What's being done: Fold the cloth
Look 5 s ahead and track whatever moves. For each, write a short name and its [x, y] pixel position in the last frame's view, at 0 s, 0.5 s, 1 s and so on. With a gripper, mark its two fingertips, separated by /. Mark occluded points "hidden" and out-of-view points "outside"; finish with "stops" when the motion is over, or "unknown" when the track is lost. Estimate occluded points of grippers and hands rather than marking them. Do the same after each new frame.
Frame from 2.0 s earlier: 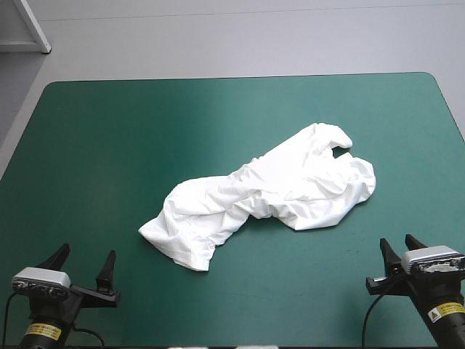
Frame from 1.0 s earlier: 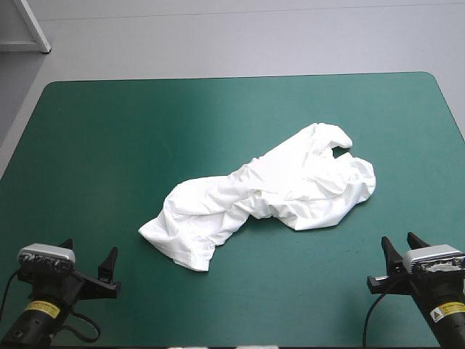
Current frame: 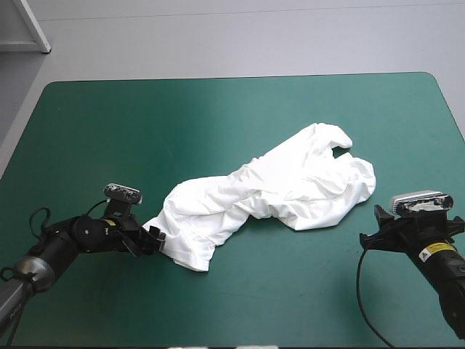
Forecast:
white t-shirt: [266, 192] [265, 192] [264, 191] [264, 191] [268, 187] [278, 146] [271, 132] [253, 144] [240, 156] [239, 162] [238, 165]
left gripper: [149, 246]/[163, 238] [151, 238]/[162, 231] [154, 230]/[160, 225] [155, 227]/[160, 222] [153, 207]/[158, 203] [109, 109]/[115, 107] [81, 59]/[86, 59] [74, 62]/[80, 62] [91, 68]/[96, 68] [135, 81]/[142, 80] [106, 70]/[125, 68]
right gripper: [377, 207]/[402, 207] [368, 190]/[387, 185] [360, 173]/[372, 163] [354, 168]/[360, 160] [361, 142]/[364, 138] [408, 54]/[413, 51] [418, 13]/[423, 10] [393, 15]/[397, 12] [362, 26]/[366, 23] [331, 62]/[334, 56] [325, 81]/[328, 66]

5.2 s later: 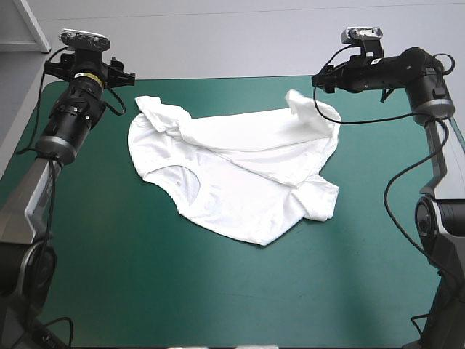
white t-shirt: [238, 167] [237, 167] [237, 167] [237, 167] [237, 167] [237, 167] [235, 168] [232, 166] [229, 162] [207, 138] [195, 123]
left gripper: [94, 65]/[118, 63] [114, 115]/[134, 106] [126, 160]/[140, 145] [145, 169]/[159, 154] [152, 173]/[165, 160] [154, 167]/[160, 163] [149, 170]/[153, 166] [144, 173]/[149, 169] [138, 161]/[143, 158] [114, 106]/[118, 103] outside
right gripper: [323, 88]/[325, 70] [328, 110]/[344, 111] [315, 178]/[335, 178] [277, 224]/[297, 229] [268, 238]/[287, 243] [272, 230]/[291, 230] [261, 238]/[276, 239] [260, 235]/[264, 237] [261, 217]/[265, 219] [264, 136]/[269, 137] outside

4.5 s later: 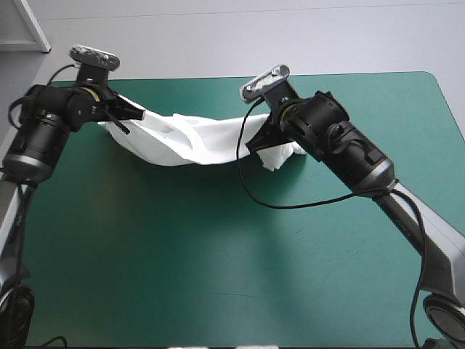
white t-shirt: [208, 139] [196, 124] [183, 109] [182, 108] [200, 129] [214, 147] [215, 155] [216, 161] stops
left gripper: [114, 106]/[118, 103] outside outside outside outside [132, 53]/[138, 50] [104, 42]/[118, 35] [87, 50]/[105, 40] [103, 116]/[118, 107] [119, 183]/[131, 174] [131, 231]/[140, 223]
right gripper: [264, 136]/[269, 137] outside outside outside outside [264, 47]/[269, 46] [275, 55]/[286, 58] [285, 72]/[302, 78] [293, 114]/[311, 121] [301, 157]/[321, 163] [306, 189]/[325, 194]

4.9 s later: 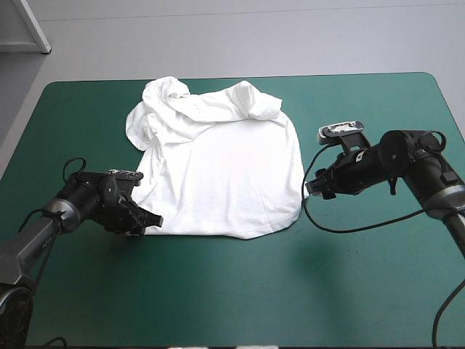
white t-shirt: [216, 161] [215, 160] [215, 159] [213, 148] [216, 123] [193, 103] [181, 110] [204, 100] [219, 76] [226, 91] [232, 107]
left gripper: [131, 232]/[140, 223] [131, 230]/[138, 223] [131, 227]/[136, 223] [127, 196]/[132, 192] [105, 125]/[110, 122] outside outside outside outside outside [145, 127]/[149, 124]
right gripper: [307, 188]/[328, 194] [304, 191]/[318, 195] [301, 194]/[308, 195] [299, 171]/[304, 171] [299, 98]/[304, 97] outside outside outside outside outside [314, 137]/[318, 138]

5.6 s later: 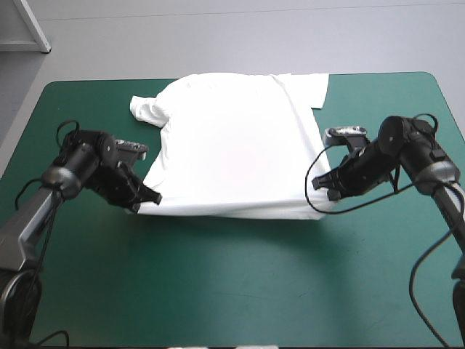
white t-shirt: [235, 147] [234, 196] [234, 204] [234, 210] [234, 210] [234, 210] [234, 210] [234, 210] [234, 210] [225, 178] [213, 136]
left gripper: [133, 209]/[137, 206] [114, 275]/[119, 272] [115, 274]/[128, 264] [120, 261]/[139, 248] [139, 209]/[156, 198] [148, 189]/[159, 179] [147, 185]/[153, 182] [147, 185]/[153, 182] [146, 182]/[151, 179] [122, 127]/[127, 124] [89, 58]/[94, 56]
right gripper: [329, 196]/[333, 197] [338, 274]/[342, 275] [330, 272]/[343, 277] [324, 270]/[344, 278] [324, 269]/[344, 278] [322, 255]/[341, 264] [310, 195]/[326, 203] [300, 162]/[309, 169] [302, 159]/[307, 161] [312, 110]/[317, 110] [329, 50]/[333, 49]

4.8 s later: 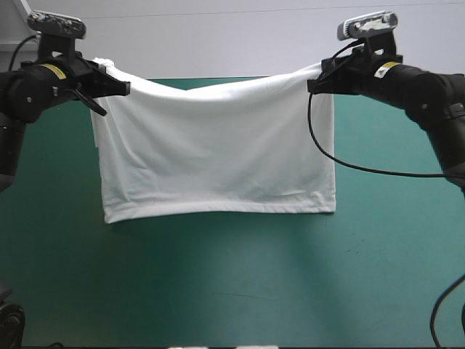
white t-shirt: [216, 145] [210, 125] [211, 116] [222, 86] [228, 140] [231, 190] [232, 212] stops
left gripper: [98, 71]/[103, 69] [78, 44]/[84, 41] [83, 22]/[89, 20] [109, 29]/[114, 27] [133, 128]/[137, 126] [121, 231]/[126, 229] [122, 258]/[129, 255] [127, 245]/[145, 236] [102, 180]/[123, 171] [91, 189]/[113, 180] [96, 191]/[117, 182]
right gripper: [323, 67]/[327, 66] [336, 31]/[341, 29] [332, 10]/[336, 9] [322, 25]/[327, 23] [321, 133]/[325, 135] [336, 224]/[340, 225] [332, 249]/[340, 252] [318, 218]/[334, 225] [335, 175]/[352, 185] [347, 163]/[360, 171] [339, 172]/[345, 182]

